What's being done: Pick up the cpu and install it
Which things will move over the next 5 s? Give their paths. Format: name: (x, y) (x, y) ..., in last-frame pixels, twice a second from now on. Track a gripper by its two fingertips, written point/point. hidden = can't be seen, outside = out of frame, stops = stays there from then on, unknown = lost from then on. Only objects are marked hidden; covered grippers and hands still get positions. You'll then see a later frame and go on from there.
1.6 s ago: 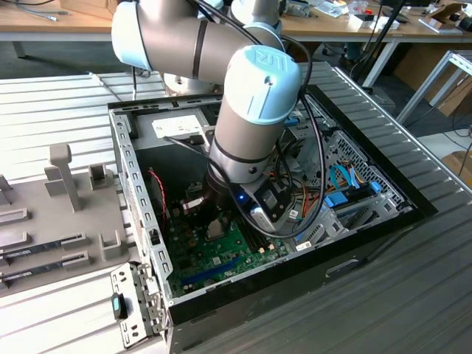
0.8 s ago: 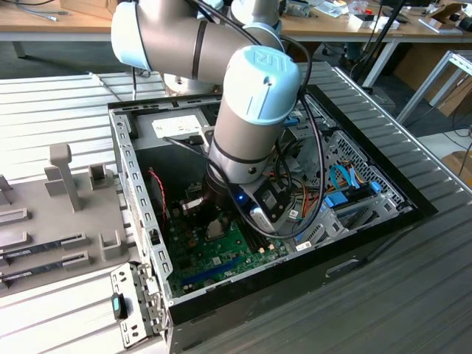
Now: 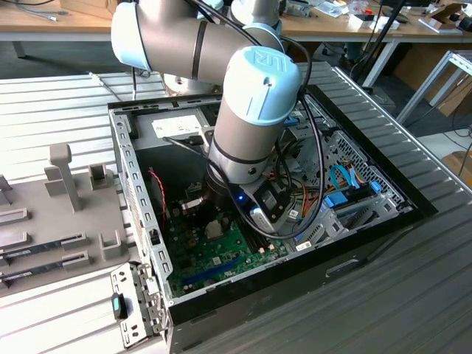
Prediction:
gripper: (225, 228)/(202, 234) (225, 226)/(202, 232) (226, 224)/(202, 230) (222, 226)/(208, 229) (217, 224)/(217, 224) (220, 221)/(219, 221) (219, 220)/(219, 220) (218, 220)/(218, 220) (222, 220)/(215, 221) stops

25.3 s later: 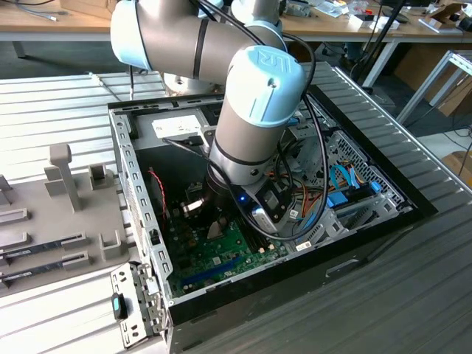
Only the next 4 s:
gripper: (221, 229)/(204, 234) (221, 229)/(204, 234) (224, 228)/(201, 234) (225, 222)/(201, 229) (225, 216)/(201, 223) (218, 216)/(207, 219) (216, 215)/(216, 215) (226, 212)/(225, 212) (230, 209)/(229, 209)

